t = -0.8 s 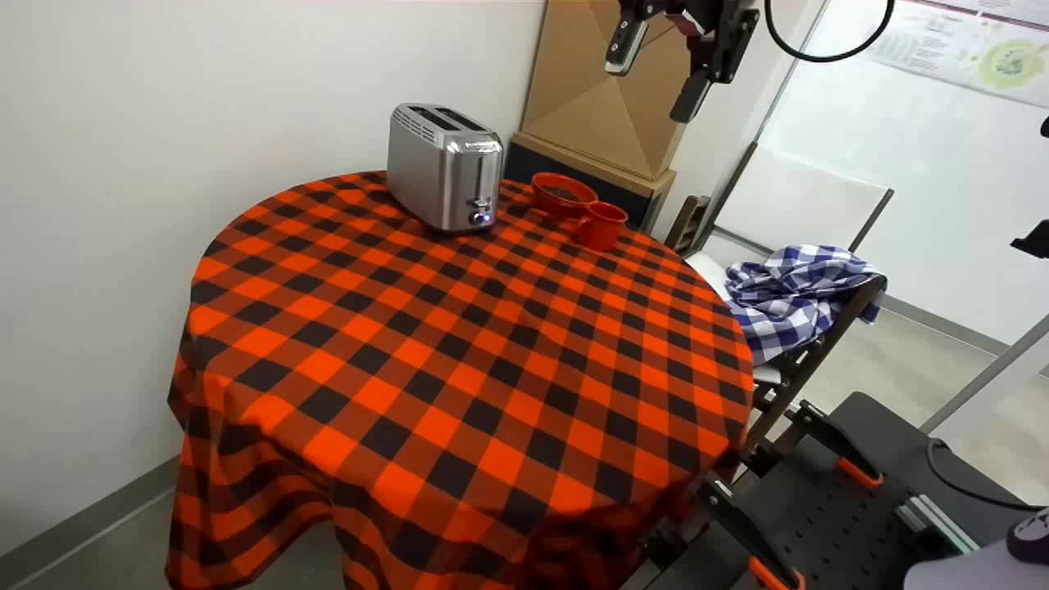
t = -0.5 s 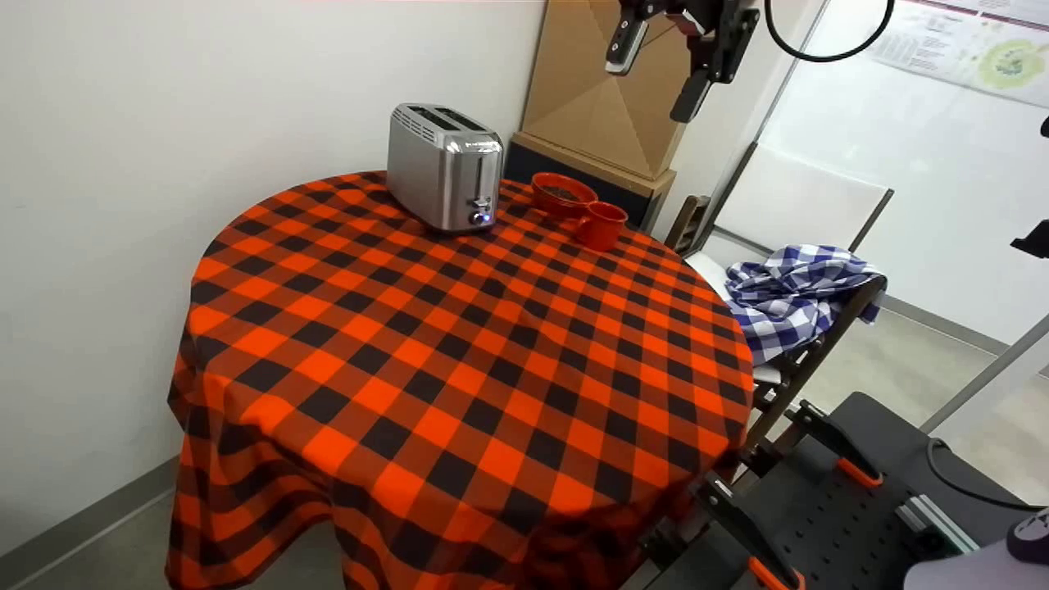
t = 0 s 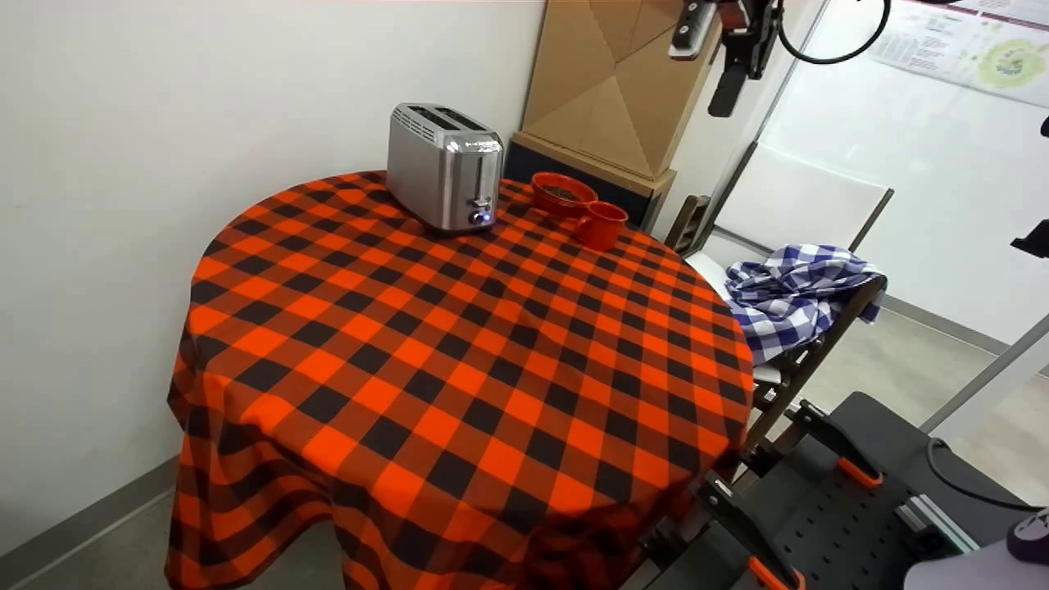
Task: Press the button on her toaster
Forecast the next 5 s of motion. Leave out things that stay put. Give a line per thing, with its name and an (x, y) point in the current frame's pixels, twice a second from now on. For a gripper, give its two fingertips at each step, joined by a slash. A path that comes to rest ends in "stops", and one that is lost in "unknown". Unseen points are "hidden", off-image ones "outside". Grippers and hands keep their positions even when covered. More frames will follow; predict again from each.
gripper: (718, 117)/(684, 69) (791, 141)/(773, 113) (760, 178)/(743, 187) (684, 161)/(672, 186) (644, 141)/(627, 168) (630, 187)/(610, 208) (600, 200)/(580, 219) (578, 208)/(558, 223) (579, 209)/(559, 225) (580, 222)/(559, 237) (579, 219)/(558, 235)

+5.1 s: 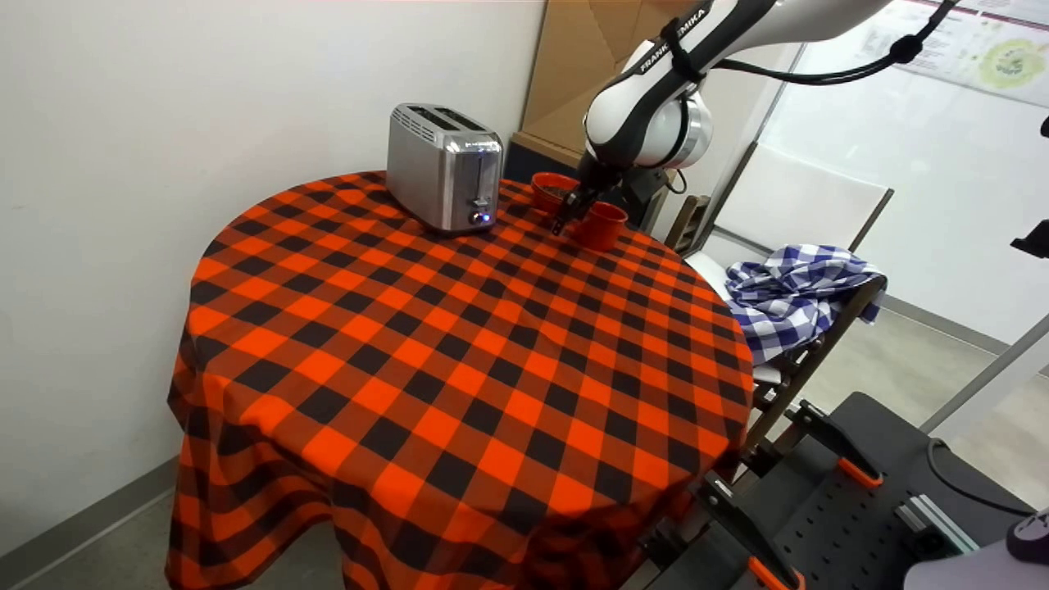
gripper: (577, 218)/(556, 234) (561, 210)/(540, 226) (543, 208)/(522, 222) (534, 209)/(512, 223) (525, 205)/(502, 218) (520, 210)/(496, 222) (519, 214)/(495, 225) (515, 214)/(492, 224) (509, 205)/(485, 219) (500, 198)/(476, 212) (493, 202)/(471, 211)

